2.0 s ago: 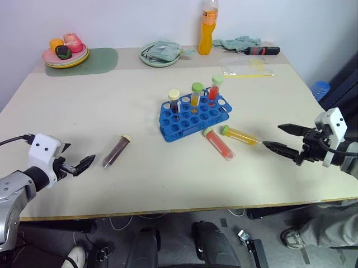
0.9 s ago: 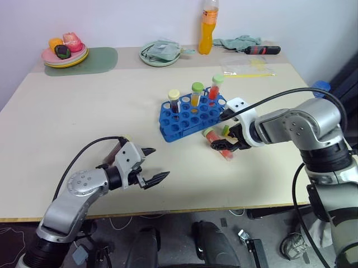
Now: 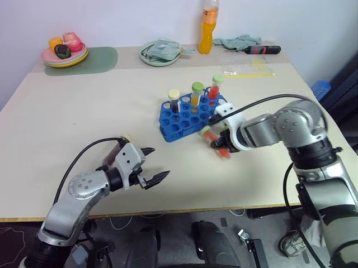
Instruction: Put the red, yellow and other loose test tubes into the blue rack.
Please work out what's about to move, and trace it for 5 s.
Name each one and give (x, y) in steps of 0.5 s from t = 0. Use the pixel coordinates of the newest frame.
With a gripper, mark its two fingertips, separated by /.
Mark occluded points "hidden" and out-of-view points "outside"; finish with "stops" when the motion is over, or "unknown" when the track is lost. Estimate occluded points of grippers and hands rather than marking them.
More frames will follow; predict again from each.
red test tube with green cap: (216, 143) (227, 68) (227, 85) (226, 89) (224, 90) (222, 101) (223, 104) (223, 104) (224, 103) (225, 104) (220, 103)
yellow test tube with green cap: (241, 136) (241, 136) (241, 136) (240, 136) (237, 135) (237, 135) (241, 136) (240, 136) (240, 138) (234, 131) (202, 90)
left gripper: (156, 149)/(170, 171) (151, 138)/(167, 158) (150, 138)/(167, 157) (151, 137)/(167, 157) (152, 137)/(168, 158) (152, 137)/(169, 157) (153, 139)/(169, 160) (159, 142)/(174, 164) (165, 146)/(178, 170) (166, 147)/(179, 171) (163, 141)/(177, 165)
right gripper: (211, 145)/(222, 137) (219, 72)/(233, 71) (221, 85)/(233, 87) (220, 88)/(232, 89) (218, 89)/(230, 91) (210, 96)/(230, 98) (233, 104)/(252, 94) (237, 126)/(250, 114) (239, 138)/(247, 127) (233, 137)/(240, 128) (195, 95)/(208, 95)

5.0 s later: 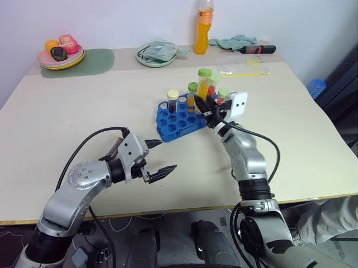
red test tube with green cap: (220, 103) (220, 102) (220, 102) (220, 102) (222, 103) (220, 102) (223, 103) (226, 104) (229, 104) stops
yellow test tube with green cap: (202, 90) (204, 95) (201, 97) (201, 102) (202, 110) (201, 110) (204, 110) (207, 110) (210, 111) stops
dark test tube with cream cap: (114, 152) (113, 152) (113, 152) (113, 152) hidden (113, 152) (141, 134) (170, 117) (195, 102) (197, 105) (196, 107)
left gripper: (163, 141)/(177, 165) (159, 143)/(174, 166) (160, 142)/(175, 166) (159, 142)/(174, 165) (139, 127)/(159, 143) (110, 138)/(130, 150) (138, 127)/(153, 135) (165, 115)/(177, 121) (190, 104)/(198, 108) (191, 107)/(200, 110) (191, 108)/(200, 111)
right gripper: (195, 95)/(208, 95) (197, 100)/(210, 100) (194, 101)/(207, 100) (194, 105)/(206, 105) (186, 95)/(209, 84) (189, 166)/(195, 138) (190, 161)/(198, 136) (192, 156)/(202, 134) (195, 152)/(206, 132) (196, 150)/(208, 131) (197, 149)/(210, 130)

